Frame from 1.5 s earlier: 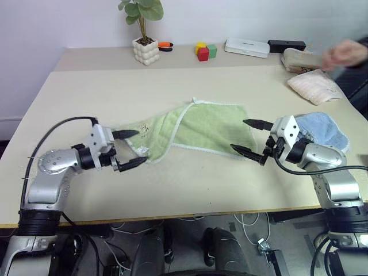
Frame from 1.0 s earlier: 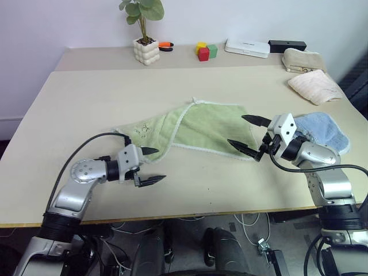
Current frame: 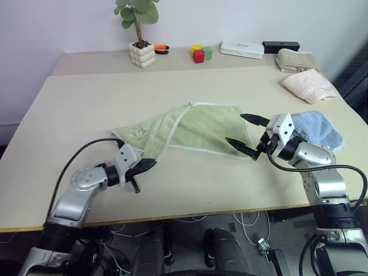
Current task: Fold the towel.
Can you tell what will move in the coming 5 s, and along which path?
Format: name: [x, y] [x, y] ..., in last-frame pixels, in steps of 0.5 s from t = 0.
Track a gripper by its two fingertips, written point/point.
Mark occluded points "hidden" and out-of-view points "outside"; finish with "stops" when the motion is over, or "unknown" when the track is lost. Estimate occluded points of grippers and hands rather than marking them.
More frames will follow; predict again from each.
light green towel: [185, 132] [175, 144] [165, 156] [158, 162] [154, 164] [154, 160] [170, 147] [174, 121] [175, 99] [182, 112] [181, 138]
left gripper: [155, 160]/[157, 162] [137, 185]/[139, 188] [120, 211]/[121, 214] [113, 229]/[114, 232] [113, 235]/[113, 238] [105, 221]/[106, 224] [103, 151]/[104, 153] [110, 86]/[112, 88] [104, 65]/[106, 66] [112, 111]/[113, 113] [103, 151]/[105, 154]
right gripper: [240, 115]/[225, 137] [231, 108]/[218, 130] [223, 101]/[210, 122] [202, 93]/[195, 117] [183, 112]/[185, 119] [190, 111]/[191, 113] [226, 132]/[227, 135] [236, 88]/[236, 91] [241, 73]/[241, 76] [243, 123]/[243, 126] [254, 158]/[255, 161]

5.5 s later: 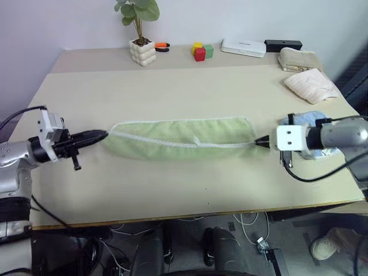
light green towel: [182, 139] [179, 135] [176, 133] [174, 134] [175, 135] [175, 135] [174, 135] [174, 135] [174, 135] [172, 135] [191, 134]
left gripper: [107, 132]/[108, 135] [110, 116]/[111, 118] [108, 113]/[109, 115] [107, 106]/[108, 108] [105, 91]/[108, 93] [119, 97]/[126, 98] [109, 105]/[123, 106] [113, 105]/[131, 113] [125, 106]/[137, 122] [124, 107]/[138, 123] [121, 107]/[136, 124]
right gripper: [254, 140]/[255, 143] [242, 121]/[242, 124] [234, 113]/[235, 115] [229, 103]/[229, 106] [229, 89]/[227, 92] [230, 107]/[224, 108] [253, 115]/[240, 112] [256, 133]/[252, 132] [244, 131]/[252, 148] [244, 129]/[246, 135] [266, 122]/[266, 126]

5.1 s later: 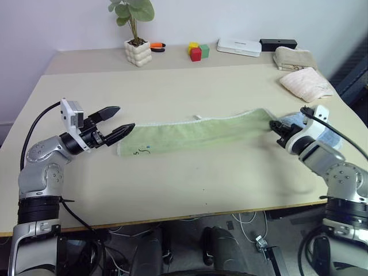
light green towel: [194, 134] [181, 133] [174, 133] [172, 134] [170, 137] [168, 137] [171, 137] [174, 137] [179, 136] [185, 135] [199, 131]
left gripper: [120, 108]/[136, 124] [125, 103]/[140, 120] [127, 109]/[142, 127] [127, 110]/[143, 129] [125, 112]/[141, 127] [120, 122]/[131, 124] [126, 147]/[127, 149] [123, 152]/[122, 161] [126, 140]/[125, 153] [137, 132]/[137, 135] [178, 120]/[179, 122]
right gripper: [270, 121]/[270, 124] [215, 117]/[214, 120] [187, 128]/[185, 132] [183, 121]/[176, 131] [188, 107]/[175, 122] [192, 118]/[187, 122] [190, 122]/[179, 136] [199, 110]/[190, 135] [214, 120]/[209, 150] [223, 116]/[216, 145] [247, 116]/[236, 143]

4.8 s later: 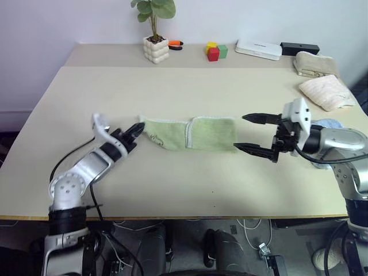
light green towel: [190, 134] [212, 126] [212, 131] [211, 131] [209, 131] [207, 131] [205, 132] [204, 132] [204, 132] [210, 133] [217, 133]
left gripper: [144, 122]/[144, 125] [231, 117]/[232, 119] [247, 139]/[236, 133] [227, 107]/[217, 105] [208, 99]/[203, 100] [204, 107]/[199, 109] [208, 107]/[196, 110] [205, 89]/[191, 93] [191, 124]/[184, 127] [197, 133]/[190, 136] [206, 135]/[200, 138]
right gripper: [241, 117]/[233, 144] [255, 114]/[240, 141] [263, 114]/[244, 141] [267, 82]/[243, 101] [239, 87]/[226, 94] [220, 114]/[215, 114] [224, 125]/[215, 123] [229, 123]/[217, 123] [247, 95]/[228, 108] [263, 105]/[249, 129] [271, 122]/[258, 149]

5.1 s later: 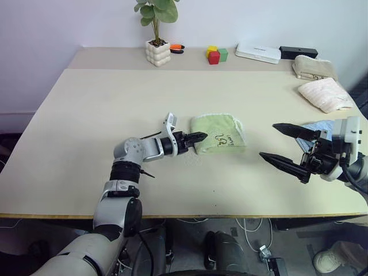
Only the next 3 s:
light green towel: [218, 133] [206, 126] [127, 108] [74, 123] [78, 123] [84, 121] [82, 120]
left gripper: [208, 135]/[202, 139] [193, 129]/[191, 131] [119, 118]/[121, 121] [75, 132]/[76, 134] [86, 122]/[83, 133] [116, 114]/[111, 128] [129, 103]/[144, 113]
right gripper: [273, 125]/[259, 153] [270, 123]/[256, 151] [258, 121]/[247, 148] [253, 119]/[244, 145] [253, 119]/[243, 145] [252, 118]/[242, 144] [256, 114]/[243, 135]

